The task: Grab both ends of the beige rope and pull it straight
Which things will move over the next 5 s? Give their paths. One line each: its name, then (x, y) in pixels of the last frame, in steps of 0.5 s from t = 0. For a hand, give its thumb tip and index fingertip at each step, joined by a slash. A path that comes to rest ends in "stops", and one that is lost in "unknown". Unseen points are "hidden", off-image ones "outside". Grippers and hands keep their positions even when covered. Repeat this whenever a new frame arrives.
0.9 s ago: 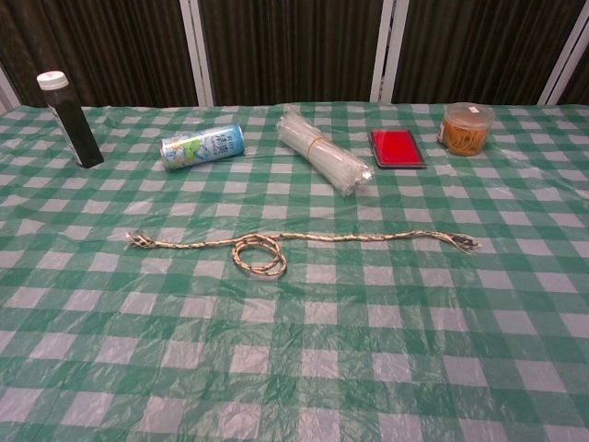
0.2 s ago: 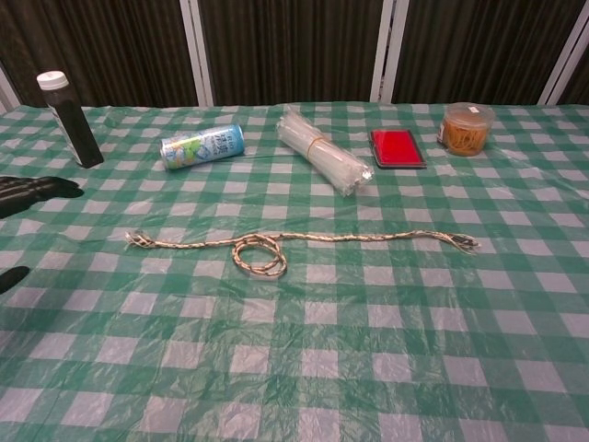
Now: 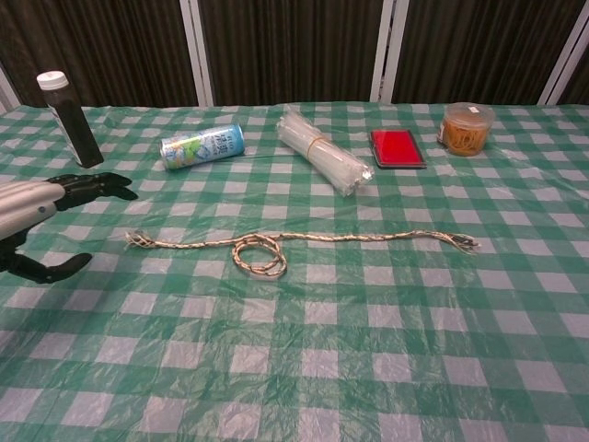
beige braided rope: (293, 245) (293, 245) (293, 245) (293, 246) (292, 246) (291, 246) (287, 246) (286, 246) (290, 243) (305, 234) (313, 235)
left robot hand: (90, 256)/(137, 197) (125, 246)/(148, 228) (150, 250)/(165, 234) (152, 249)/(157, 242) (150, 247)/(152, 242) (147, 249)/(149, 243) (142, 246)/(144, 241) (141, 245)/(143, 240) (128, 241)/(130, 236) (79, 234)/(82, 228) (50, 244)/(53, 238)
right robot hand: outside outside outside outside outside (495, 244)/(468, 213) (438, 241)/(428, 227) (437, 240)/(433, 233) (466, 228)/(464, 222) (557, 195)/(555, 188) outside

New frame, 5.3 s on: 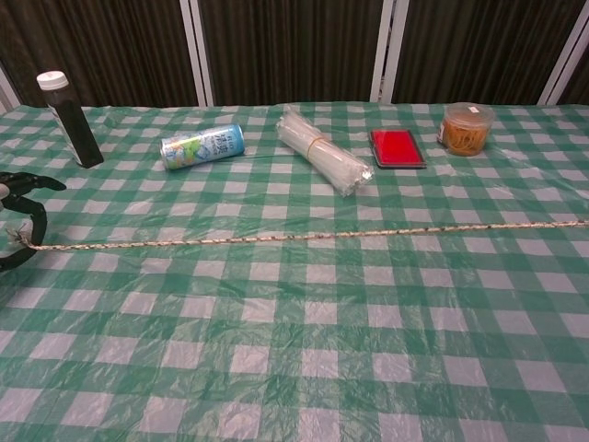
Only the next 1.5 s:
beige braided rope: (318, 236) (324, 263) (329, 267) (329, 267)
left robot hand: (33, 250)/(36, 244) (45, 264)/(55, 247) (45, 268)/(83, 209) outside

